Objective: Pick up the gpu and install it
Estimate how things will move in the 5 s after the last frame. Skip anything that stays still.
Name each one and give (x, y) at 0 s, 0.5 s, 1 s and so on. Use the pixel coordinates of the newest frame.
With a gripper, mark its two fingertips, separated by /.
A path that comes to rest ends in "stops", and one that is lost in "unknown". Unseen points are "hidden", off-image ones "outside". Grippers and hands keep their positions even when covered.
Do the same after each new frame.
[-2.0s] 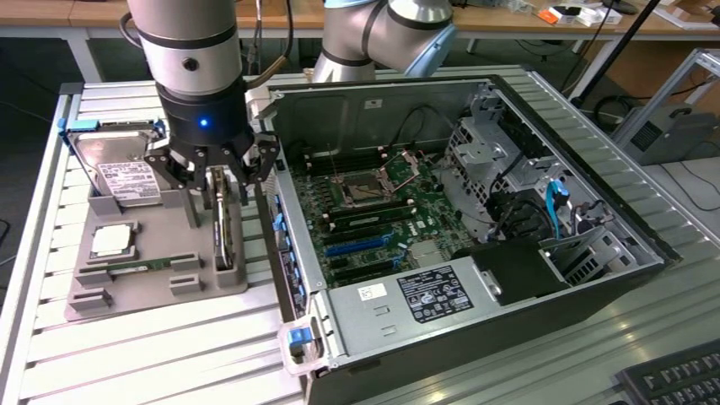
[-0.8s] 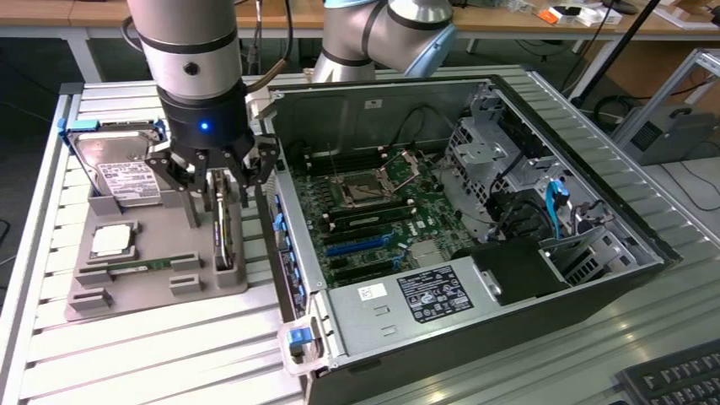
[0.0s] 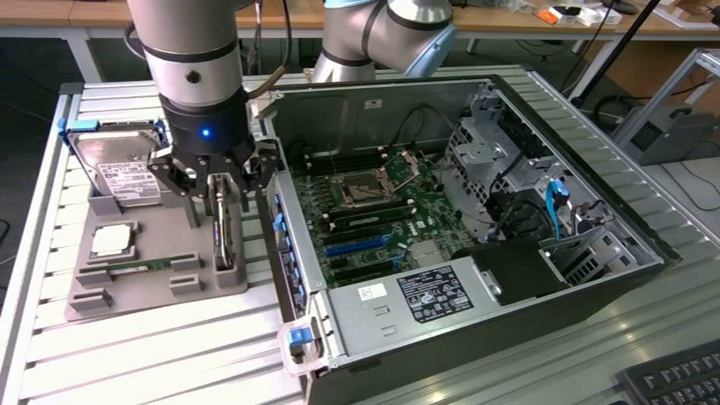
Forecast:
black two-finger gripper: (209, 215)/(245, 210) (202, 214)/(236, 210) (198, 218)/(232, 214) (198, 223)/(231, 218) (200, 226)/(231, 222) stops

